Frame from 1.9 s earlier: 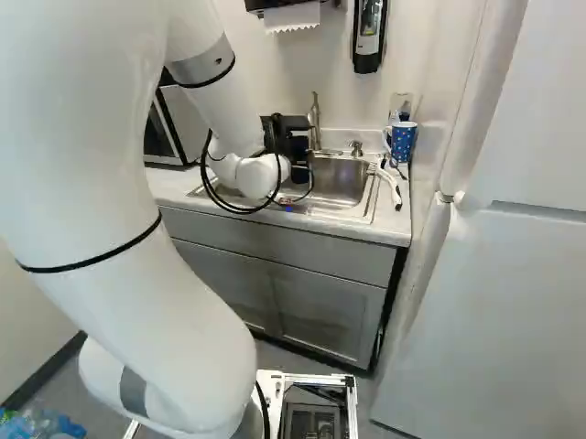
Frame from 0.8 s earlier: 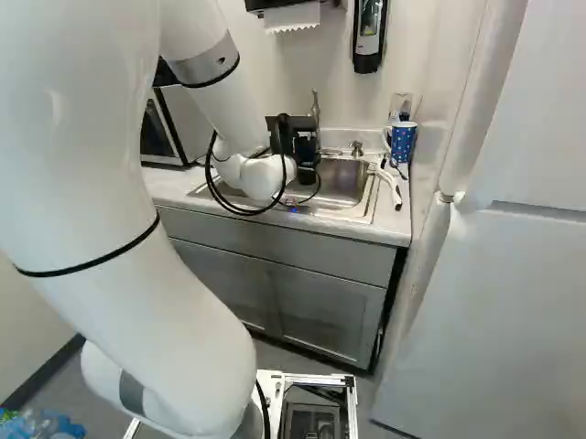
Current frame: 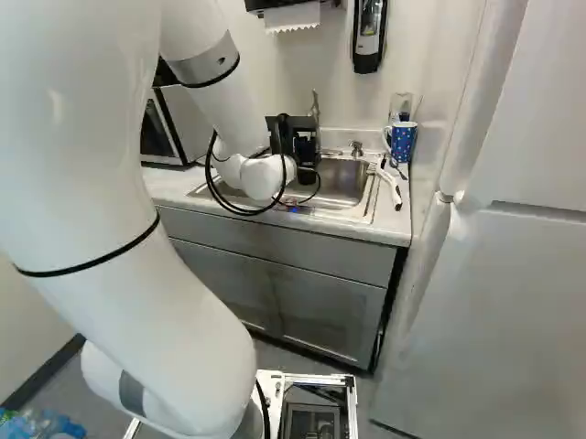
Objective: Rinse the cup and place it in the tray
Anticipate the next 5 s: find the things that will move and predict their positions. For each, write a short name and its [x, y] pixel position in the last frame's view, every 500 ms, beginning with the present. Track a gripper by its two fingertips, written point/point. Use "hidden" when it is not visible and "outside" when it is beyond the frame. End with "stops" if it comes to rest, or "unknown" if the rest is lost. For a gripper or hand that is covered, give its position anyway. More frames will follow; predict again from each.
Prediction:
dark blue cup: [305, 161] [305, 161] [305, 161] [305, 161] [305, 161] [305, 161] [305, 161] [304, 161] [302, 161] [300, 161] [293, 159]
black gripper with orange tips: [294, 152]/[318, 153] [294, 152]/[318, 153] [294, 152]/[318, 153] [294, 152]/[318, 153] [294, 152]/[318, 153] [294, 152]/[318, 153] [294, 152]/[318, 153] [293, 152]/[317, 153] [291, 152]/[315, 153] [289, 153]/[312, 153] [281, 151]/[305, 152]

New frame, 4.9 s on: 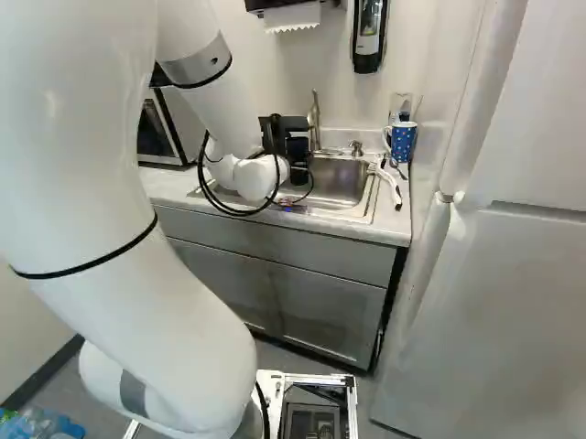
dark blue cup: [297, 161] [282, 154] [269, 147] [257, 141] [247, 134] [241, 130] [239, 130] [238, 129] [236, 128] stops
black gripper with orange tips: [285, 153]/[309, 154] [270, 147]/[295, 148] [256, 141]/[281, 142] [245, 134]/[269, 135] [234, 127]/[259, 128] [228, 122]/[253, 124] [228, 121]/[253, 126] [229, 119]/[252, 129] [230, 117]/[251, 132] [232, 115]/[248, 134] [235, 114]/[246, 136]

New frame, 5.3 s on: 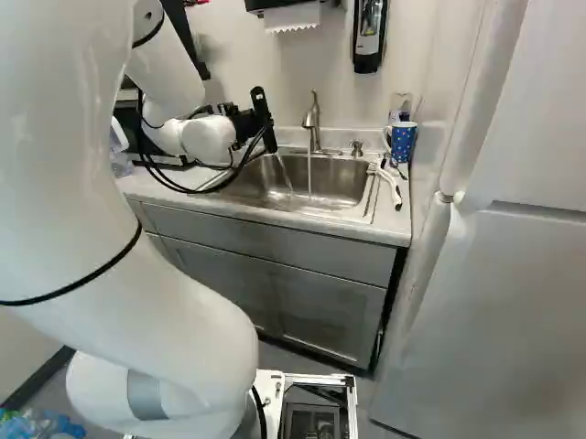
black gripper with orange tips: [236, 113]/[244, 136] [239, 113]/[242, 137] [242, 113]/[239, 137] [242, 113]/[238, 137] [242, 113]/[239, 137] [239, 113]/[242, 137] [236, 113]/[244, 136] [233, 114]/[247, 135] [232, 116]/[250, 134] [229, 118]/[252, 131] [228, 120]/[253, 128]

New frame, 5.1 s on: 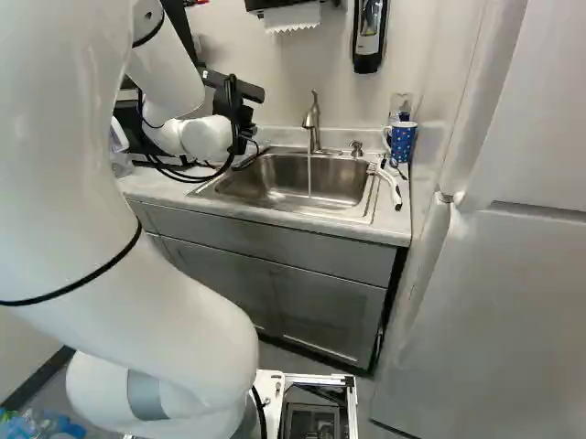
dark blue cup: [239, 130] [239, 129] [240, 129] [237, 128] [232, 126] [232, 130] [233, 136] stops
black gripper with orange tips: [228, 121]/[253, 127] [228, 121]/[252, 125] [227, 121]/[252, 123] [224, 120]/[249, 121] [219, 118]/[244, 119] [219, 122]/[244, 123] [221, 129]/[245, 130] [219, 134]/[248, 135] [212, 133]/[253, 134] [208, 125]/[254, 126] [211, 117]/[257, 118]

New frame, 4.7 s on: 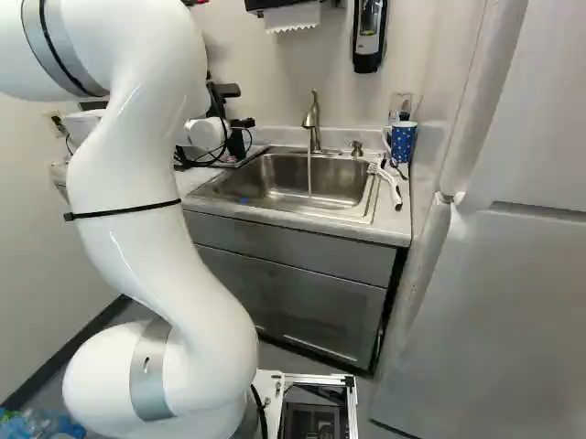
black gripper with orange tips: [208, 122]/[254, 123] [212, 113]/[259, 114] [223, 105]/[269, 106] [234, 98]/[280, 99] [247, 90]/[293, 91] [260, 84]/[304, 86] [269, 78]/[313, 80] [271, 77]/[315, 79] [274, 77]/[317, 80] [275, 82]/[318, 85] [273, 85]/[317, 89]

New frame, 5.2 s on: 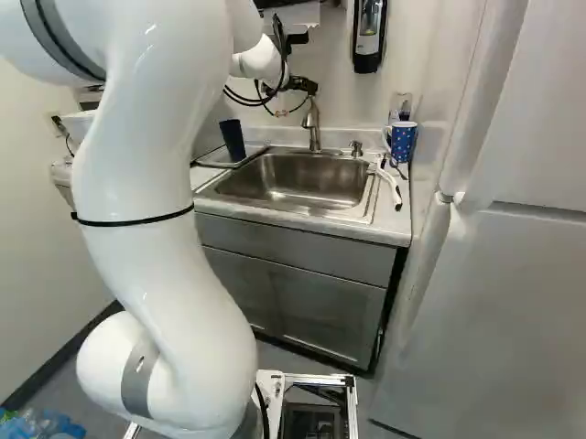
dark blue cup: [233, 141] [233, 141] [233, 141] [233, 141] [233, 141] [233, 141] [233, 141] [234, 140] [239, 137] [244, 134] [230, 132]
metal faucet handle: [313, 103] [313, 103] [313, 103] [313, 103] [313, 103] [313, 103] [313, 103] [313, 103] [315, 102] [317, 102] [296, 101]
black gripper with orange tips: [272, 86]/[316, 90] [276, 87]/[320, 91] [282, 96]/[326, 99] [283, 111]/[328, 113] [274, 133]/[323, 140] [271, 144]/[321, 152] [271, 153]/[318, 160] [270, 160]/[317, 166] stops

